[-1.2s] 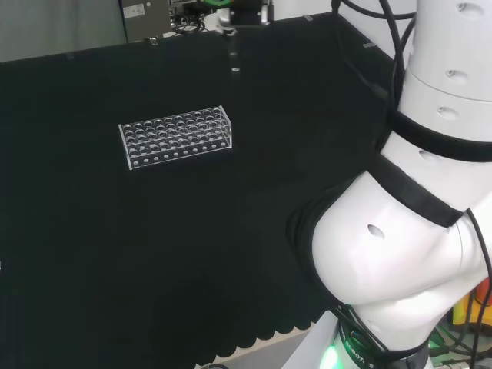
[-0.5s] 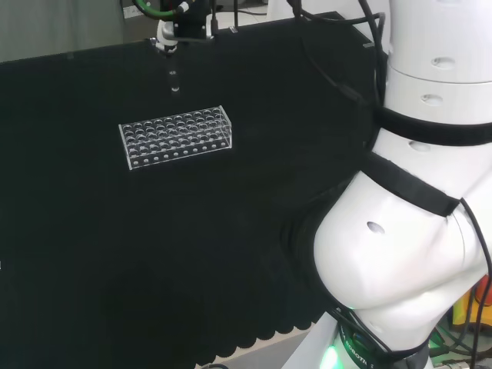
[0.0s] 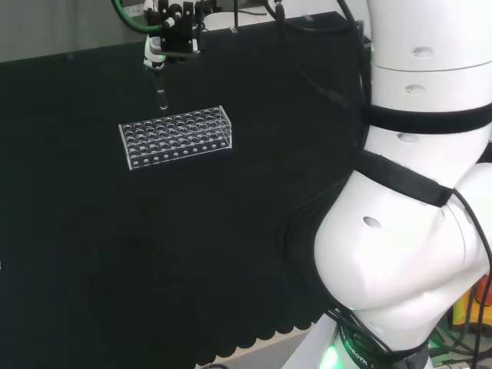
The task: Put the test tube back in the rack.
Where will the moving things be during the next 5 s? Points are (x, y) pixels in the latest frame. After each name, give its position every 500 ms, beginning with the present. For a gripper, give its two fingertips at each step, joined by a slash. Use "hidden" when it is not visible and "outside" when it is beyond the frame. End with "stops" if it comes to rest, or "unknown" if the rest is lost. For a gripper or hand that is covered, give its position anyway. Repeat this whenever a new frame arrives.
clear glass test tube: (160, 88) (159, 96) (162, 101) (162, 103) (156, 105) (153, 107) (156, 109) (158, 111) (159, 112) stops
robot gripper: (155, 76)/(160, 71) (156, 83)/(160, 77) (158, 89)/(162, 84) (159, 91)/(163, 86) (152, 92)/(157, 87) (150, 94)/(154, 89) (152, 97)/(156, 92) (154, 98)/(159, 93) (156, 99)/(161, 94) (158, 101)/(163, 95) (152, 102)/(157, 97)

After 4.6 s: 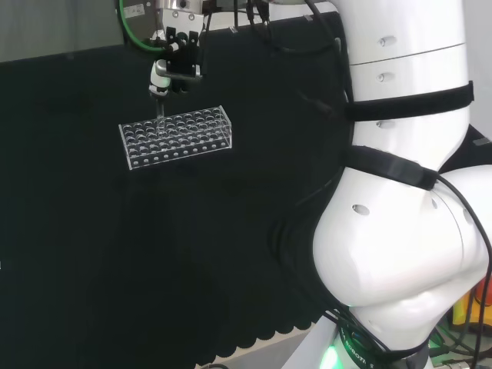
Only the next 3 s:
clear glass test tube: (161, 113) (157, 116) (158, 120) (159, 125) (157, 132) (156, 136) (158, 118)
robot gripper: (158, 101)/(163, 95) (151, 102)/(155, 97) (153, 107)/(158, 102) (155, 112)/(159, 107) (152, 121)/(157, 116) (151, 125)/(157, 119) (155, 103)/(160, 98)

